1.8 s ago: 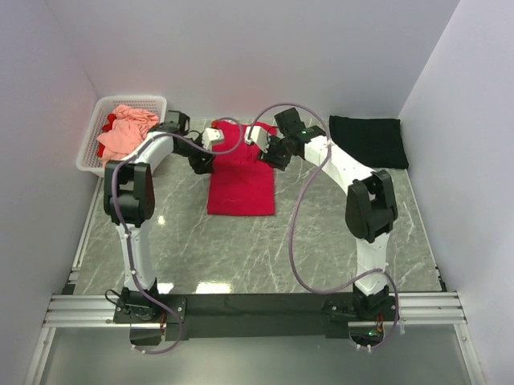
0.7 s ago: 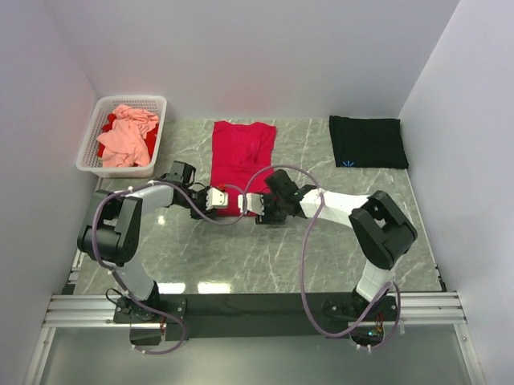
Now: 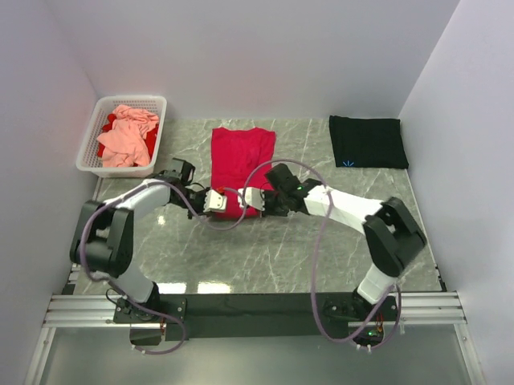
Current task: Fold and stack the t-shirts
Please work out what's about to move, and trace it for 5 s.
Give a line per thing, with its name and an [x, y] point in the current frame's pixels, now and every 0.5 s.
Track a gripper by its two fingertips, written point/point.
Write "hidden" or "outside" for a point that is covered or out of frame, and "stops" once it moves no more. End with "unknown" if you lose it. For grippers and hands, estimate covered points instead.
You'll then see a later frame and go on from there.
red t-shirt: [242, 174] [245, 200] [246, 197] [247, 189] [248, 186] stops
robot's left gripper: [216, 214]/[216, 214] [211, 231]/[211, 231] [215, 187]/[215, 187] [223, 163]/[223, 163] [224, 155]/[227, 160] [229, 145]/[234, 146] [231, 166]/[234, 163] [233, 173]/[236, 170] [234, 196]/[236, 192] [237, 193]/[239, 191] [230, 206]/[232, 203]
robot's right gripper: [270, 210]/[270, 210] [278, 224]/[278, 224] [281, 196]/[281, 196] [277, 166]/[277, 166] [279, 153]/[282, 144] [269, 148]/[271, 146] [263, 177]/[266, 178] [260, 175]/[266, 176] [252, 197]/[256, 200] [254, 193]/[257, 194] [258, 206]/[260, 208]

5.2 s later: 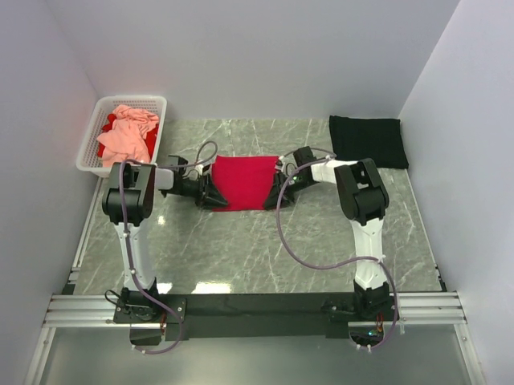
red t-shirt: [246, 183] [246, 183] [246, 183] [246, 183] [246, 183] [246, 183] [247, 182] [248, 181] [248, 180] [251, 179] [268, 171]
robot's left gripper: [226, 206]/[228, 203] [228, 169]/[230, 167] [218, 168]/[221, 164] [229, 154]/[235, 161] [266, 193]/[268, 203] [271, 202]/[272, 208] [276, 193]/[276, 193] [278, 191]/[278, 191] [278, 186]/[278, 186] [278, 186]/[278, 187] [245, 162]/[257, 174]
robot's right gripper: [263, 207]/[265, 208] [265, 164]/[267, 166] [261, 168]/[268, 172] [279, 168]/[291, 171] [288, 184]/[298, 193] [288, 184]/[297, 194] [286, 185]/[293, 198] [271, 172]/[276, 187] [264, 163]/[268, 173] [267, 167]/[267, 167] [285, 152]/[285, 152]

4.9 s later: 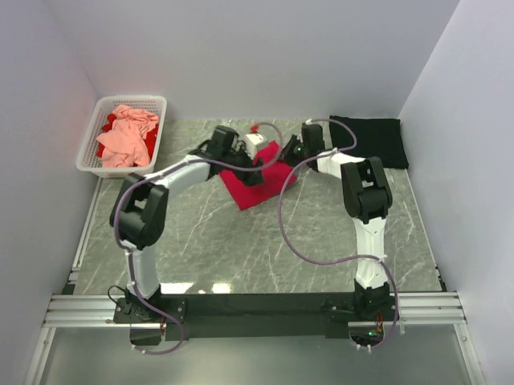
red t-shirt: [259, 176] [294, 158] [322, 138] [336, 128] [344, 129] [349, 124] [356, 134] [359, 138] [362, 141] stops
robot's left gripper: [256, 172]/[264, 182] [239, 166]/[252, 178] [237, 167]/[253, 179] [236, 167]/[253, 179] [237, 168]/[253, 179] [238, 169]/[255, 180] [240, 168]/[256, 179] [240, 168]/[256, 179] [239, 168]/[255, 179] [229, 168]/[246, 178] [211, 152]/[230, 162]
robot's right gripper: [276, 159]/[276, 159] [308, 141]/[308, 141] [333, 112]/[333, 112] [343, 105]/[343, 105] [353, 108]/[353, 108] [357, 102]/[357, 102] [368, 110]/[368, 110] [376, 119]/[376, 119] [379, 128]/[384, 128] [382, 128]/[400, 127] [368, 102]/[390, 102]

